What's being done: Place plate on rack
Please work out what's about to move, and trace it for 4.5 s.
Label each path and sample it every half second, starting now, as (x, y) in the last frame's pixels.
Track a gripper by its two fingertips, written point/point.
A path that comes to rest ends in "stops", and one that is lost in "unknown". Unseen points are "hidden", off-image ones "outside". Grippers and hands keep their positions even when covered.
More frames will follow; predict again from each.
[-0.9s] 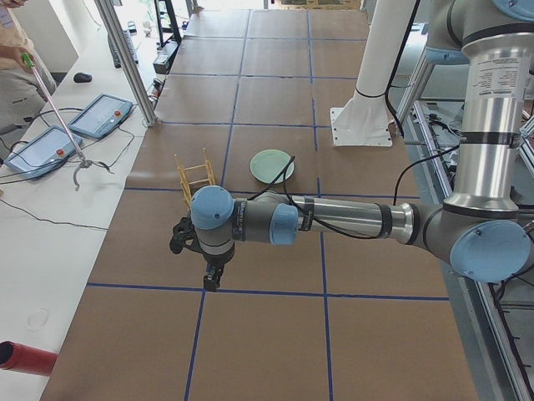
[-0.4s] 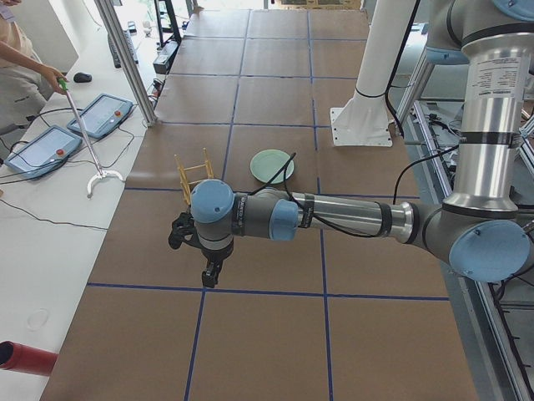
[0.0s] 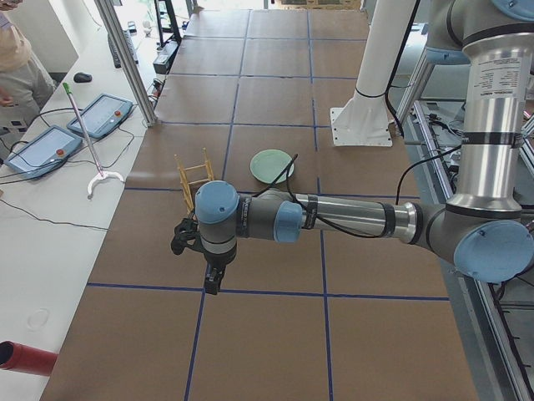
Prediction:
pale green plate: (272, 166) hidden hidden hidden hidden (272, 166) (272, 166) (271, 166) (266, 157) (258, 145)
robot's left gripper: (217, 289)/(227, 259) (224, 269)/(230, 240) (228, 214)/(228, 189) (239, 168)/(232, 147) (259, 154)/(249, 139) (264, 157)/(255, 146) (265, 159)/(258, 149) (264, 158)/(260, 152) (262, 154)/(261, 153) (246, 124)/(246, 123)

